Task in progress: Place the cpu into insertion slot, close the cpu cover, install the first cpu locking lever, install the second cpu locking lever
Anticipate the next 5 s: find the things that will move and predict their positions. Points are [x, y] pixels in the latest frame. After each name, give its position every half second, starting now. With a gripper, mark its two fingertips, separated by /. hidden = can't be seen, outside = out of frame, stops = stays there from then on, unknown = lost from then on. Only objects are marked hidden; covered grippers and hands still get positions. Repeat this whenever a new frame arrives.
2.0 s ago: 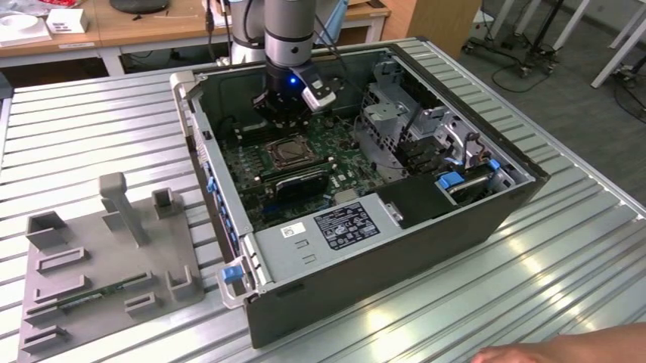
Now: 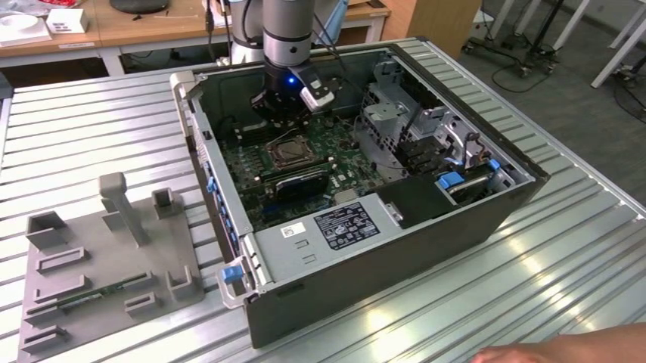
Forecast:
gripper: [286, 136]/[285, 136] [286, 136]/[285, 136] [286, 135]/[285, 135] [286, 132]/[285, 132] [286, 128]/[285, 128] [286, 127]/[285, 127] [286, 127]/[285, 127] [286, 127]/[285, 127] [286, 125]/[285, 125] [286, 121]/[286, 121] [286, 116]/[286, 116]

